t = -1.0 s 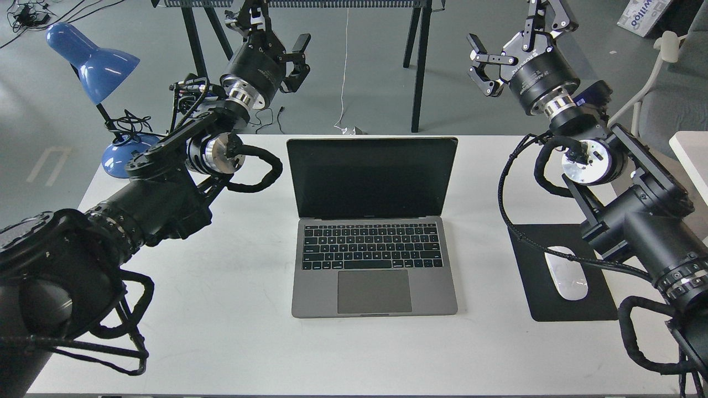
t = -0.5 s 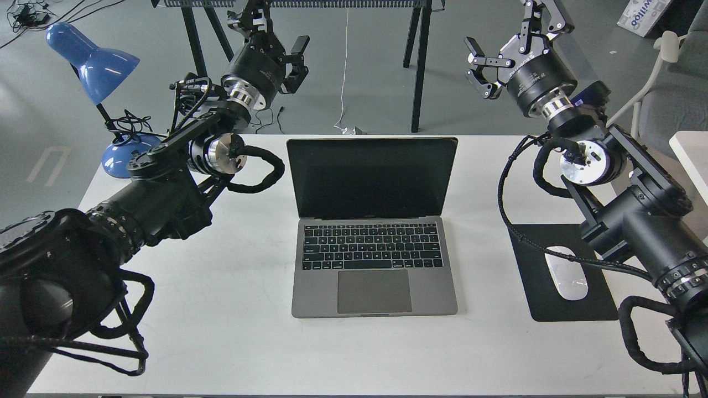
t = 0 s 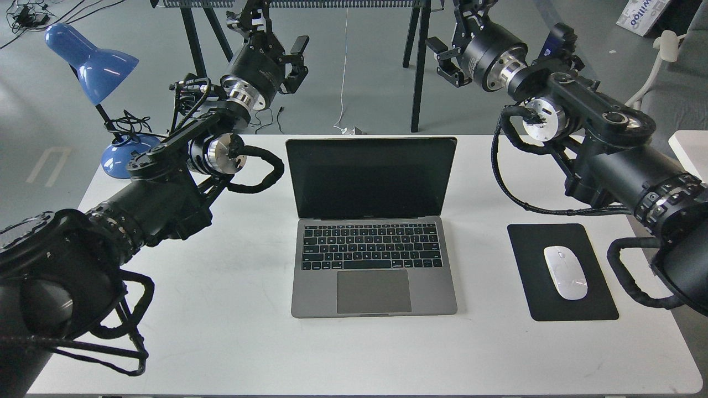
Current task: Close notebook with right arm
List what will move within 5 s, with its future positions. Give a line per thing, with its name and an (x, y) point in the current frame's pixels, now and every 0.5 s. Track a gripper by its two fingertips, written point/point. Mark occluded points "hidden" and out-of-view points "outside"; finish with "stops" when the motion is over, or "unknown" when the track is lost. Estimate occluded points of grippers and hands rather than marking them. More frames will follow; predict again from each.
grey laptop: (374, 226) (374, 226) (374, 226) (374, 226) (374, 226) (374, 226) (374, 227) (374, 235) (374, 251) (374, 267) (374, 268)
robot's right gripper: outside/(428, 38) (426, 37)/(432, 81) (398, 42)/(405, 87) (348, 66)/(356, 110) (326, 74)/(337, 119) (359, 52)/(365, 98) (394, 64)/(404, 105) (366, 89)/(380, 127) (369, 125)/(387, 161) (365, 176)/(383, 211) (370, 226)/(389, 259)

